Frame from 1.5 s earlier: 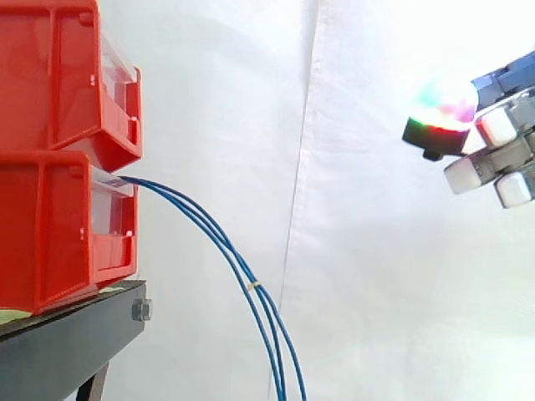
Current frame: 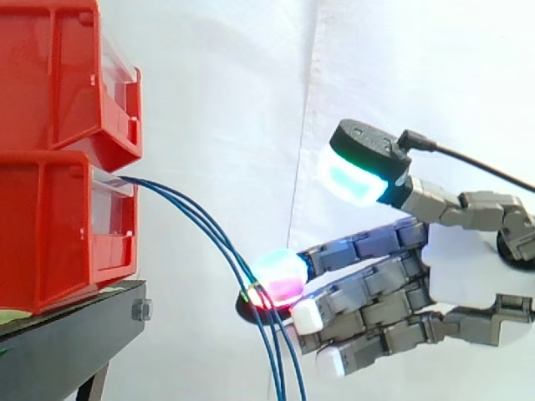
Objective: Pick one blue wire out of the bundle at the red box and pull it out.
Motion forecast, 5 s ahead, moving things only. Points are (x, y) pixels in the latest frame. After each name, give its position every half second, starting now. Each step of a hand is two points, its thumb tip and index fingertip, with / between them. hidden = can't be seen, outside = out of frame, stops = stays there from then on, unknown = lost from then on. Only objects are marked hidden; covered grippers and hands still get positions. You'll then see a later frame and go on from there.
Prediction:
blue wire with tape marker: (239, 259) (240, 258) (241, 258) (243, 257) (245, 256) (246, 255) (242, 257) (240, 259) (237, 260) (242, 257) (256, 249)
plain blue wire: (232, 263) (233, 263) (233, 263) (235, 261) (237, 259) (237, 259) (233, 263) (233, 263) (234, 261) (238, 256) (251, 248)
plain blue wire: (236, 255) (237, 255) (238, 255) (239, 254) (241, 252) (241, 251) (237, 254) (236, 255) (234, 256) (238, 253) (251, 245)
five-fingered robot hand: (328, 171)/(255, 277) (303, 199)/(236, 290) (278, 226)/(217, 302) (260, 240)/(204, 306) (253, 236)/(201, 298) (248, 235)/(199, 294) (252, 251)/(205, 304) (254, 265)/(212, 308) (251, 267)/(206, 300) (251, 255)/(205, 283) (258, 236)/(211, 265)

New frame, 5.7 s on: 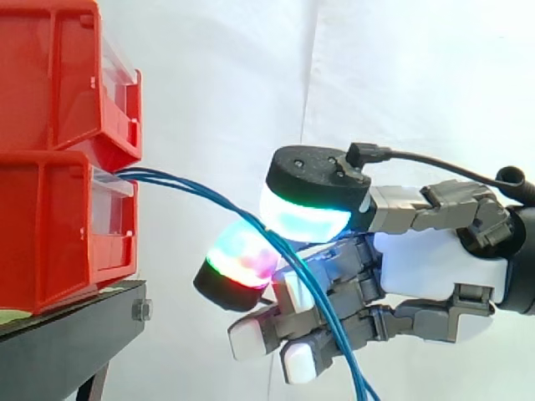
blue wire with tape marker: (277, 237) (293, 226) (289, 229) (290, 231) (286, 231) (297, 225) (311, 216) (300, 216) (307, 217) (319, 218) (307, 219)
plain blue wire: (269, 236) (280, 234) (275, 237) (272, 237) (272, 237) (276, 233) (281, 229) (271, 229) (245, 243) (216, 261) (211, 264)
plain blue wire: (270, 233) (274, 225) (274, 226) (271, 229) (271, 229) (274, 226) (277, 217) (270, 218) (247, 234) (219, 252) (217, 256)
five-fingered robot hand: (267, 209)/(221, 239) (266, 189)/(224, 227) (272, 165)/(226, 231) (269, 195)/(231, 234) (267, 202)/(228, 233) (268, 184)/(229, 224) (271, 166)/(232, 212) (269, 182)/(227, 213) (272, 177)/(231, 211) (277, 165)/(238, 208) (275, 182)/(239, 211)

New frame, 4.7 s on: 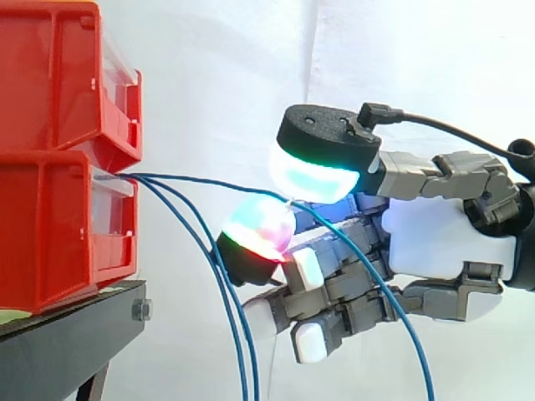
blue wire with tape marker: (318, 217) (299, 220) (347, 192) (343, 187) (339, 182) (338, 179) stops
plain blue wire: (218, 256) (217, 256) (223, 256) (226, 256) stops
five-fingered robot hand: (277, 171)/(242, 208) (273, 189)/(237, 212) (307, 161)/(274, 185) (344, 169)/(314, 192) (381, 177)/(354, 199) (396, 181)/(369, 202) stops

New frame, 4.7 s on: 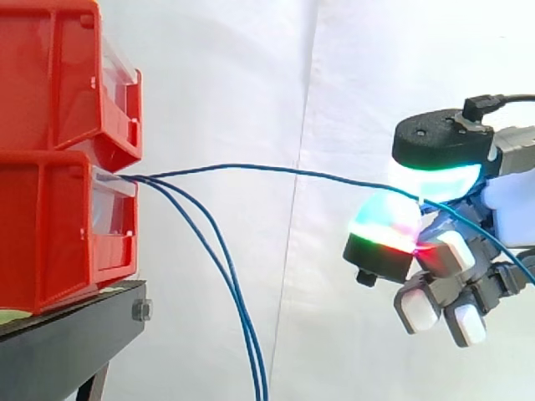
blue wire with tape marker: (337, 178) (337, 178) (337, 177) (337, 177) (337, 177) (336, 176) (334, 170) (334, 167) stops
five-fingered robot hand: (395, 182)/(369, 202) (394, 182)/(369, 201) (394, 182)/(369, 200) (394, 181)/(369, 200) (394, 180)/(369, 200) (395, 176)/(370, 199) (399, 156)/(374, 192) (398, 158)/(376, 188) stops

